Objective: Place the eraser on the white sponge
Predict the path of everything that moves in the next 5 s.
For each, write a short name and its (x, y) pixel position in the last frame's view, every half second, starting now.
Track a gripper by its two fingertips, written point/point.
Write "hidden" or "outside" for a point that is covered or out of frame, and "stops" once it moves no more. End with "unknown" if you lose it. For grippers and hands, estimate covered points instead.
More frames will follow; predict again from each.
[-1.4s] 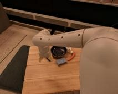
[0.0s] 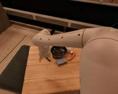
robot's right gripper: (41, 62)/(52, 60) (41, 62)/(52, 60) (42, 59)/(53, 56) (44, 52)/(53, 47) (45, 52)/(54, 48) (44, 54)/(53, 50) (42, 54)/(50, 50) (42, 55)/(50, 50) (42, 56)/(49, 51) (42, 57)/(49, 52) (41, 57)/(47, 53)

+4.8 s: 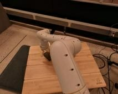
dark rectangular eraser: (48, 57) (48, 57) hidden hidden hidden hidden (57, 56) (62, 58) (65, 58) (63, 58) (62, 59)
robot's right gripper: (41, 57)/(47, 52) (41, 57)/(48, 53) (41, 59)/(47, 54) (43, 57)/(45, 56) (43, 55)/(43, 55) (42, 50)/(42, 50) (51, 52)/(52, 51) (62, 55)/(63, 55) (64, 55)/(65, 55) (60, 56)/(62, 55) (57, 57)/(64, 56)

